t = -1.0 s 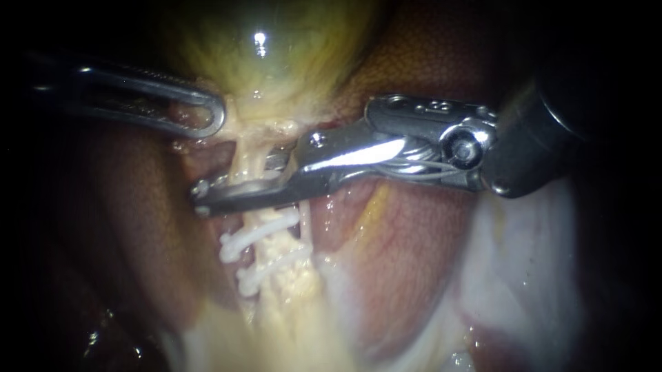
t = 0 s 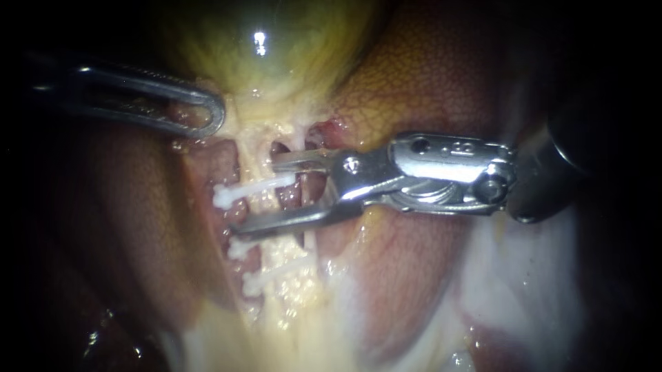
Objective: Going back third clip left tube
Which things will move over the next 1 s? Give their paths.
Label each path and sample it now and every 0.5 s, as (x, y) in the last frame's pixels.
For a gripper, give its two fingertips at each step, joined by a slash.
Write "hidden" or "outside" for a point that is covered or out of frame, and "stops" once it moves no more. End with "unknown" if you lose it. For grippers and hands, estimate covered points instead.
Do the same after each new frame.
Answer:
right gripper: (273, 163)/(230, 230) (307, 155)/(298, 235) (371, 170)/(374, 254)

